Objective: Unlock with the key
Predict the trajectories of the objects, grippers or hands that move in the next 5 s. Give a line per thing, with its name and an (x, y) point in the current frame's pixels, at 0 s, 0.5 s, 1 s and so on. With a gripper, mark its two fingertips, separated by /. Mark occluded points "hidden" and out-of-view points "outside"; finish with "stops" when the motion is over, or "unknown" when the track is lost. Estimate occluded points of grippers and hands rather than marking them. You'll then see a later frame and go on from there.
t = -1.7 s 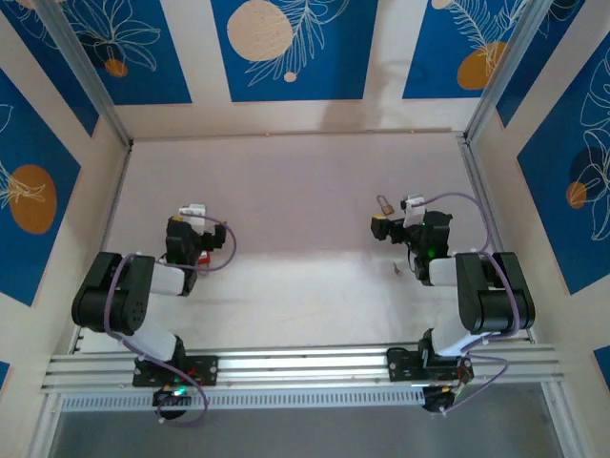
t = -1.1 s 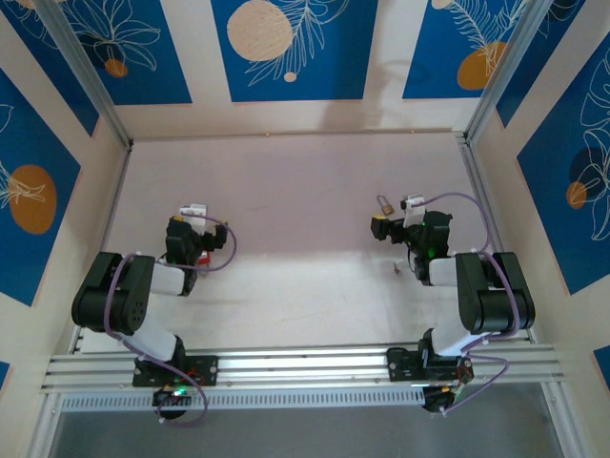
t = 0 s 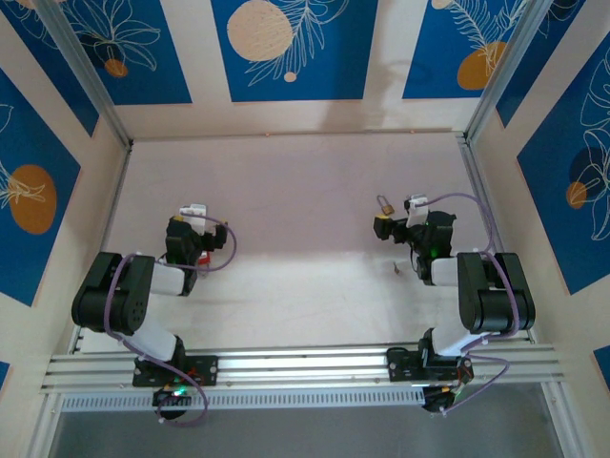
robot's left gripper: (186, 217)/(219, 221) (181, 211)/(215, 214) (131, 186)/(164, 168) (164, 244)/(187, 229) (196, 223)/(216, 217) (207, 230)/(228, 225) (225, 231)/(245, 227) (259, 239)/(279, 238) (214, 221)/(239, 217) (208, 227)/(233, 222) (215, 229)/(240, 225)
robot's right gripper: (379, 215)/(407, 209) (377, 208)/(407, 204) (393, 161)/(421, 169) (356, 209)/(380, 218) (349, 217)/(374, 225) (348, 221)/(374, 228) (347, 217)/(373, 224) (351, 218)/(377, 224) (352, 222)/(379, 229) stops

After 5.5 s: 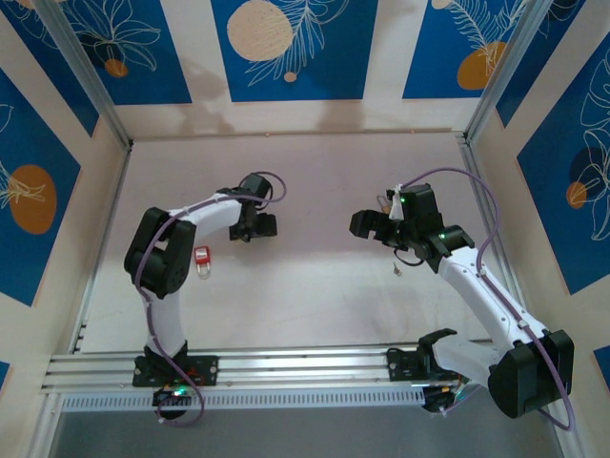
red padlock: (202, 261) (202, 261) (202, 261) (202, 261) (203, 260) (225, 246) (292, 258) (329, 271) (326, 271) (322, 270) (317, 268)
robot's left gripper: (246, 236)/(271, 233) (256, 235)/(283, 232) (196, 248)/(224, 237) (190, 260)/(213, 252) (196, 261)/(213, 254) (201, 252)/(215, 248) (289, 248)/(301, 257) (287, 257)/(300, 272) (232, 228)/(257, 235) (220, 235)/(245, 237) (188, 255)/(219, 244)
robot's right gripper: (355, 224)/(382, 231) (350, 225)/(377, 232) (333, 233)/(361, 238) (334, 231)/(362, 236) (335, 230)/(363, 235) (336, 230)/(364, 235) (372, 215)/(399, 226) (369, 226)/(393, 239) (329, 267)/(349, 272) (312, 254)/(333, 257) (279, 227)/(289, 229)

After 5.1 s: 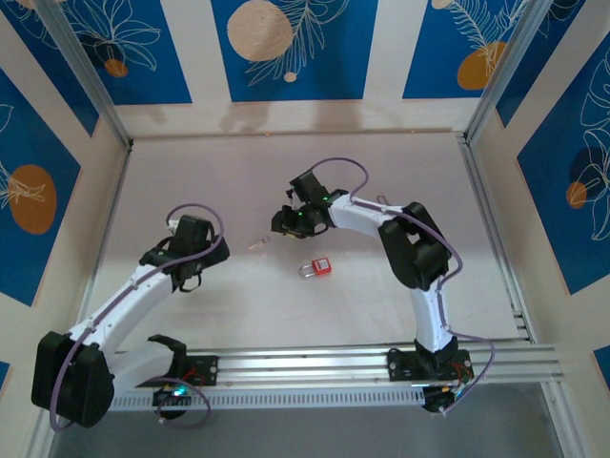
metal key with key ring: (258, 242) (258, 242) (258, 242) (258, 242) (254, 244) (256, 240) (273, 238) (289, 236) (314, 235) (318, 243) (317, 245)
robot's left gripper: (187, 259)/(218, 246) (190, 259)/(219, 245) (190, 260)/(219, 246) (191, 258)/(220, 244) (192, 258)/(221, 245) (196, 255)/(225, 242) (210, 254)/(236, 243) (251, 250)/(276, 259) (289, 249)/(306, 270) (302, 245)/(314, 262) (310, 248)/(318, 259)
robot's right gripper: (274, 230)/(283, 232) (261, 242)/(271, 245) (261, 240)/(271, 243) (263, 239)/(267, 241) (259, 239)/(260, 239) (260, 236)/(260, 236) (267, 230)/(268, 230) (294, 233)/(294, 233) (316, 235)/(317, 235) (322, 244)/(323, 244) (319, 244)/(320, 244)

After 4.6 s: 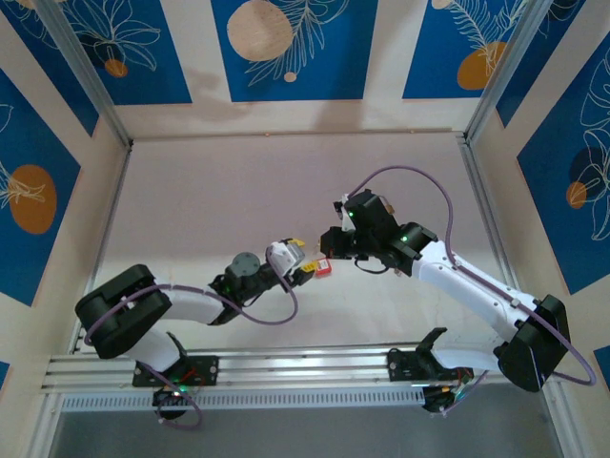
metal key with key ring: (319, 245) (316, 245) (316, 246) (318, 249) (318, 251) (322, 249) (327, 240) (332, 231) (333, 233) (335, 235) (342, 237)
robot's left gripper: (304, 245)/(315, 260) (311, 249)/(318, 258) (315, 252)/(315, 253) (312, 256)/(312, 256) (310, 257)/(310, 258) (314, 250)/(315, 250) (319, 236)/(319, 236) (327, 240)/(327, 240) (330, 244)/(330, 244) (331, 247)/(331, 247) (329, 241)/(332, 248)
robot's right gripper: (322, 244)/(323, 244) (319, 244)/(320, 244) (319, 244)/(319, 244) (322, 246)/(323, 246) (324, 249)/(324, 249) (323, 245)/(334, 247) (345, 241)/(361, 240) (334, 233)/(341, 229) (331, 232)/(336, 228) stops

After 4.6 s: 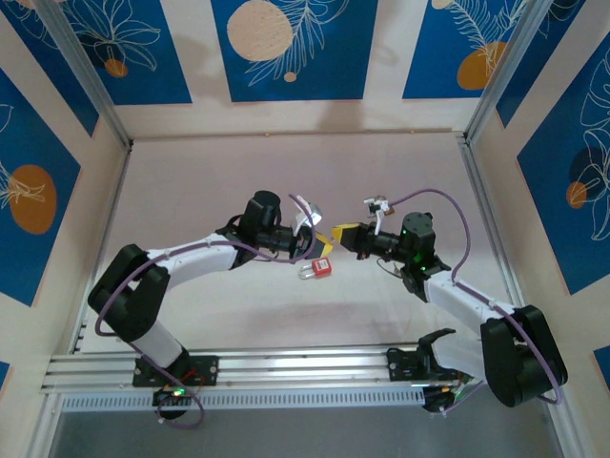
red padlock: (316, 268) (316, 268) (316, 268) (316, 268) (316, 268) (316, 268) (316, 268) (317, 266) (318, 264) (324, 263) (328, 263)
metal key with key ring: (335, 236) (343, 237) (351, 238) (367, 246) (378, 253) (380, 254) (381, 254) (379, 252) (374, 252) (362, 255) (353, 256)
robot's left gripper: (331, 247)/(331, 247) (327, 239)/(332, 247) (299, 229)/(313, 239) (316, 252)/(324, 275) (318, 251)/(322, 272) (315, 260)/(319, 276) (315, 264)/(319, 274) (315, 261)/(320, 271) (315, 257)/(320, 267) (331, 262)/(335, 274) (330, 259)/(334, 271)
robot's right gripper: (333, 230)/(333, 230) (337, 230)/(338, 230) (353, 228)/(354, 228) (379, 238)/(380, 238) (382, 244)/(384, 244) (385, 245)/(386, 245) (385, 246)/(386, 246) (382, 246)/(383, 247) (381, 244)/(382, 244) (365, 245)/(366, 245) (358, 244)/(359, 244)

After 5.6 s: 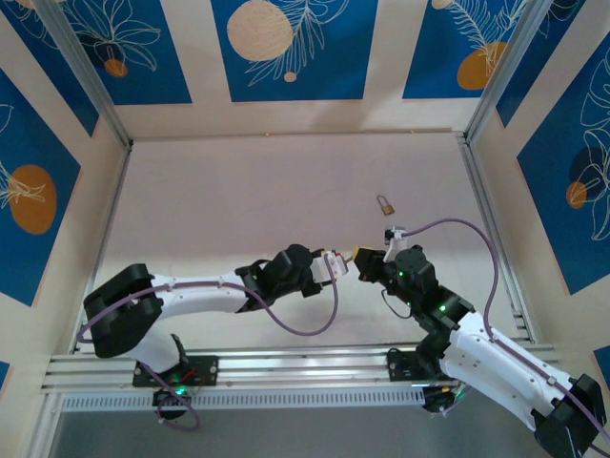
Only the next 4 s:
robot's right gripper: (357, 249)/(358, 249) (355, 248)/(357, 249) (354, 248)/(355, 248) (353, 247)/(354, 247) (352, 246)/(353, 246) (347, 247)/(348, 247) (343, 250)/(344, 250) (341, 250)/(345, 250) (354, 244)/(364, 244)

